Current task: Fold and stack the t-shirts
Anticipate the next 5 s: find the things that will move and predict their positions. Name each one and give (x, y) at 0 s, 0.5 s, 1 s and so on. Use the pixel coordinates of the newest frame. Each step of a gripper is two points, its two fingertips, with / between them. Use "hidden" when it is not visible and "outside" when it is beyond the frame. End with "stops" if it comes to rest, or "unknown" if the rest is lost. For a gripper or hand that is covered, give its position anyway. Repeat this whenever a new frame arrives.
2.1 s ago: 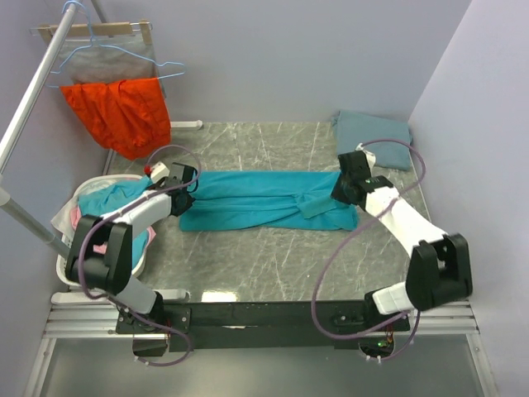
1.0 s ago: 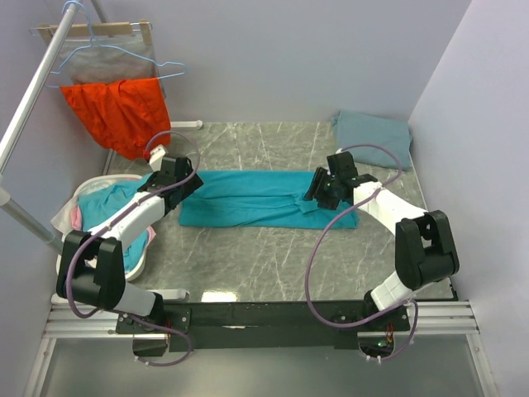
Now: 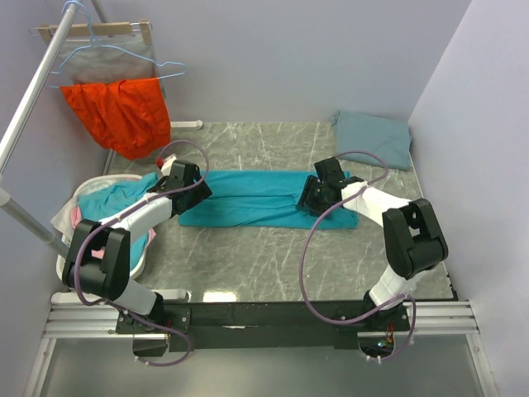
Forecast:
robot's left gripper: (188, 204)/(207, 192) (190, 204)/(208, 192) (190, 205)/(209, 193) (191, 206)/(210, 195) (192, 206)/(211, 195) (193, 206)/(212, 195) (193, 207)/(212, 196) (193, 206)/(212, 195) (194, 207)/(217, 194) (192, 207)/(216, 195) (199, 179)/(223, 169)
robot's right gripper: (297, 207)/(309, 213) (298, 213)/(310, 219) (301, 199)/(301, 199) (297, 180)/(316, 185) (322, 195)/(342, 201) (317, 187)/(335, 194) (319, 171)/(336, 179) (318, 191)/(334, 200) (312, 180)/(327, 189) (313, 167)/(328, 176) (315, 181)/(332, 189)

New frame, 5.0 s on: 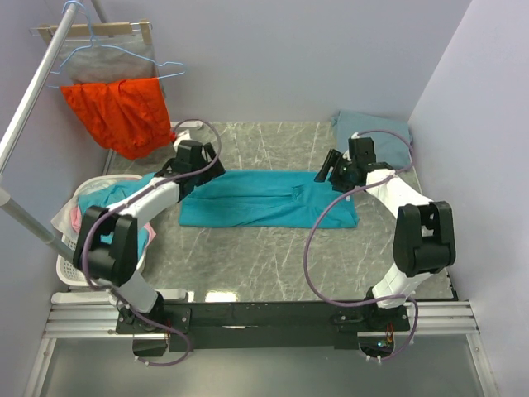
teal t-shirt: (269, 199) (268, 203) (264, 216) (257, 230) (251, 232) (251, 225) (254, 209) (251, 205) stops
robot's left gripper: (198, 180)/(221, 169) (205, 199)/(227, 189) (215, 241)/(239, 231) (222, 232)/(248, 225) (283, 181)/(306, 184) (294, 178)/(312, 179) (272, 159)/(289, 156) (262, 154)/(280, 148) (260, 151)/(277, 144) (248, 153)/(269, 147) (206, 224)/(230, 214)
robot's right gripper: (315, 180)/(332, 188) (317, 195)/(334, 202) (301, 183)/(319, 186) (295, 155)/(316, 156) (316, 194)/(338, 198) (274, 229)/(293, 228) (243, 246)/(260, 241) (243, 258)/(261, 254) (258, 261)/(278, 254) (286, 211)/(309, 211) (287, 248)/(304, 249)

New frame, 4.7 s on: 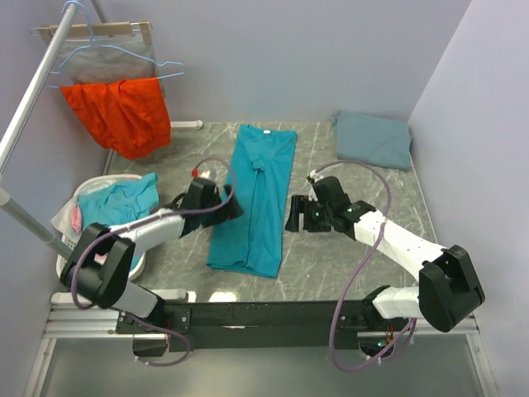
robot's left gripper: (220, 219)/(243, 211) (199, 233)/(222, 222) (194, 262)/(217, 249) (210, 258)/(215, 256) (224, 270)/(224, 270) (219, 275)/(238, 265) (215, 276)/(234, 265) (212, 271)/(230, 260) (211, 274)/(230, 264) (221, 274)/(234, 267) (225, 275)/(227, 274)
robot's right gripper: (286, 227)/(307, 227) (280, 255)/(296, 256) (269, 265)/(283, 266) (270, 265)/(271, 266) (286, 266)/(286, 266) (284, 267)/(301, 268) (280, 271)/(294, 273) (277, 270)/(291, 272) (275, 270)/(289, 271) (274, 270)/(287, 272) (279, 275)/(279, 275)

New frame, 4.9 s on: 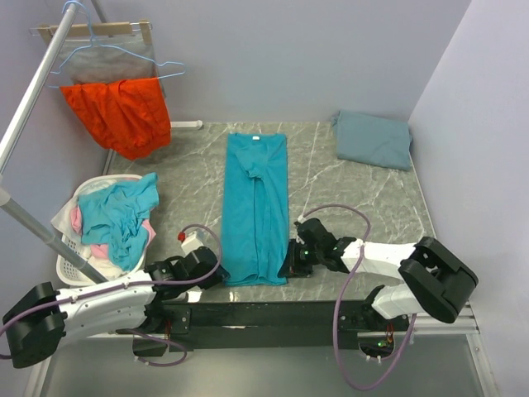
teal t-shirt: (255, 211) (258, 213) (258, 204) (259, 194) stops
robot's left gripper: (225, 275)/(228, 273) (227, 275)/(227, 275) (236, 251)/(236, 251) (231, 215)/(231, 215) (226, 209)/(234, 205) (223, 197)/(245, 187) (231, 220)/(253, 210) (238, 209)/(259, 200) (228, 192)/(249, 183) (226, 176)/(247, 168) (236, 203)/(255, 195)
robot's right gripper: (279, 275)/(279, 275) (286, 277)/(286, 277) (281, 248)/(281, 248) (284, 220)/(284, 220) (280, 205)/(290, 207) (280, 197)/(294, 199) (271, 213)/(284, 215) (264, 200)/(277, 202) (268, 191)/(282, 193) (276, 185)/(289, 187) (269, 196)/(282, 199)

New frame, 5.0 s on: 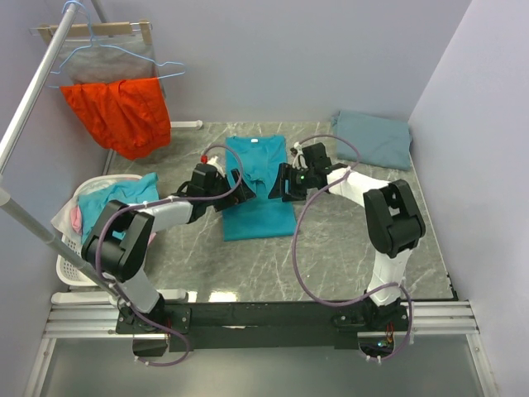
teal t-shirt: (259, 189) (258, 189) (258, 189) (258, 189) (258, 189) (258, 189) (257, 190) (257, 193) (260, 207) (263, 223) (264, 218)
robot's left gripper: (236, 203)/(255, 195) (233, 196)/(254, 190) (221, 172)/(244, 167) (204, 215)/(227, 208) (208, 231)/(228, 224) (215, 232)/(235, 224) (228, 237)/(247, 230) (227, 241)/(235, 238) (236, 250)/(236, 250) (235, 278)/(235, 278) (241, 249)/(241, 249)
robot's right gripper: (269, 197)/(282, 199) (269, 200)/(282, 202) (274, 190)/(288, 192) (298, 209)/(314, 211) (295, 219)/(310, 222) (289, 221)/(302, 224) (278, 225)/(289, 228) (284, 231)/(285, 232) (288, 243)/(288, 243) (296, 266)/(296, 266) (294, 248)/(294, 248)

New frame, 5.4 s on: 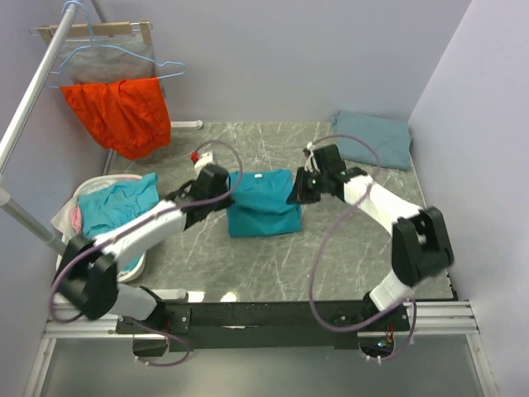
teal t-shirt: (264, 204) (261, 195) (260, 187) (260, 188) (256, 182) (256, 181) (255, 182) (255, 183) stops
robot's left gripper: (230, 198)/(230, 198) (228, 169)/(231, 168) (216, 157)/(236, 149) (235, 165)/(253, 159) (230, 165)/(246, 159) (223, 153)/(241, 146) (238, 185)/(255, 179) (232, 194)/(250, 188) (216, 175)/(237, 167) (218, 188)/(238, 180) (234, 192)/(239, 190)
robot's right gripper: (288, 202)/(288, 202) (277, 166)/(284, 169) (282, 152)/(294, 155) (267, 161)/(278, 164) (278, 161)/(289, 166) (285, 168)/(297, 172) (266, 176)/(277, 179) (273, 190)/(285, 193) (280, 169)/(294, 170) (277, 178)/(291, 180) (272, 186)/(273, 187)

